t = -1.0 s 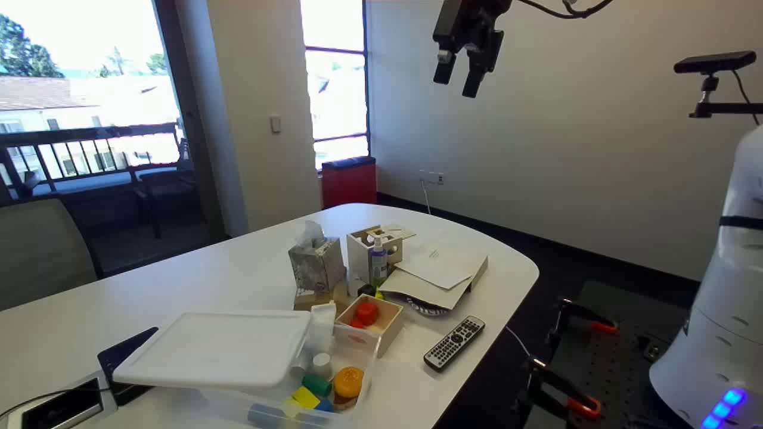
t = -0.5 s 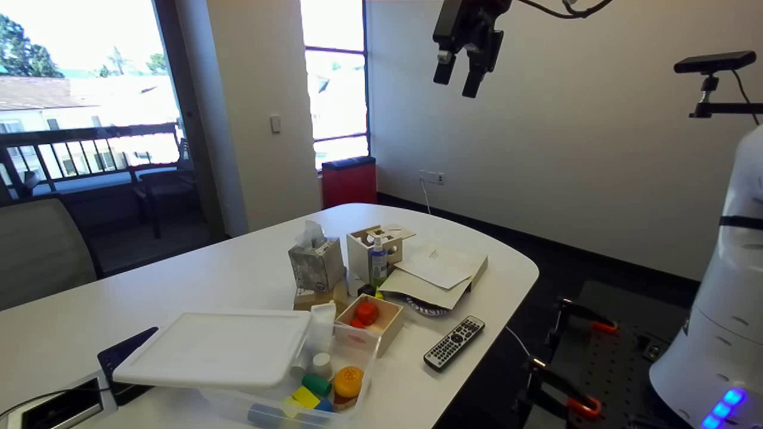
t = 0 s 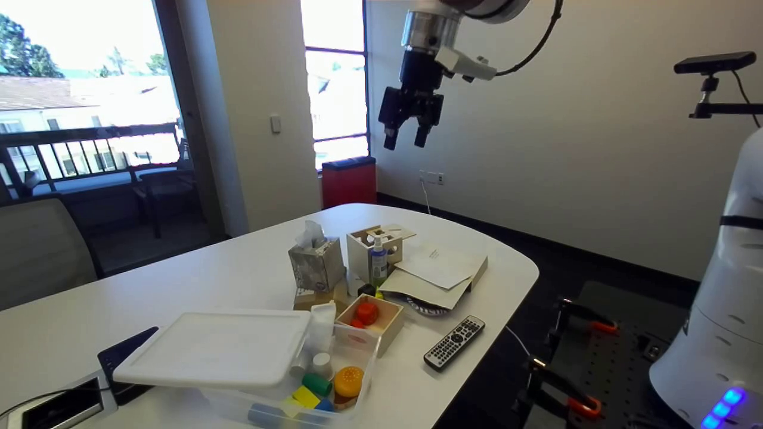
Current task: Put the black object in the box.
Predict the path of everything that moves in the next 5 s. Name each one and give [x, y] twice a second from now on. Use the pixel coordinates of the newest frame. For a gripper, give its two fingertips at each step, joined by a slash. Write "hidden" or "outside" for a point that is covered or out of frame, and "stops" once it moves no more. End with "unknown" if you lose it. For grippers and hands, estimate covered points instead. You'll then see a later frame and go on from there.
small black object: [367, 293] [367, 293] [367, 293] [367, 293] [367, 293] [367, 293] [366, 294] [364, 294] [359, 294] [350, 281] [360, 281]
gripper: [417, 145]/[390, 148] [390, 211]/[364, 219] [378, 248]/[354, 256] [378, 265]/[353, 272] [383, 282]/[357, 289] [381, 288]/[355, 295] [375, 289]/[353, 295] [369, 293]/[359, 295] [365, 293]/[357, 295] [353, 274]/[344, 276] [364, 273]/[355, 276]

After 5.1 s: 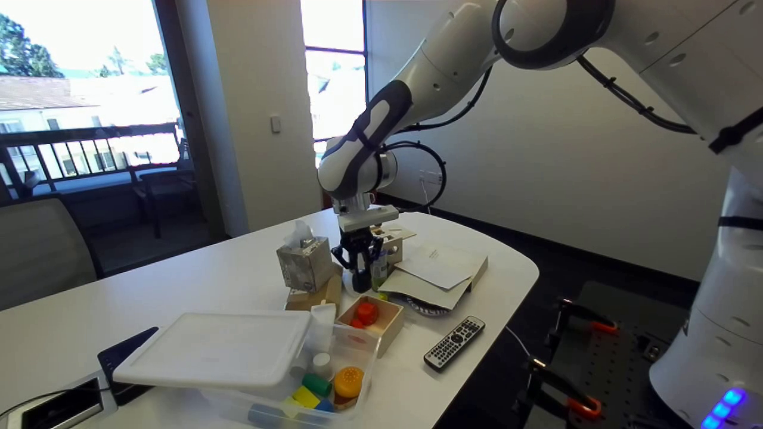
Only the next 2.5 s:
small black object: [361, 281] [374, 303] [376, 321] [377, 323] stops
gripper: [367, 276]/[357, 280] [380, 299]/[370, 303] [380, 316]/[371, 321] [377, 313]/[368, 317] [382, 315]/[366, 323] [380, 300]/[351, 313]

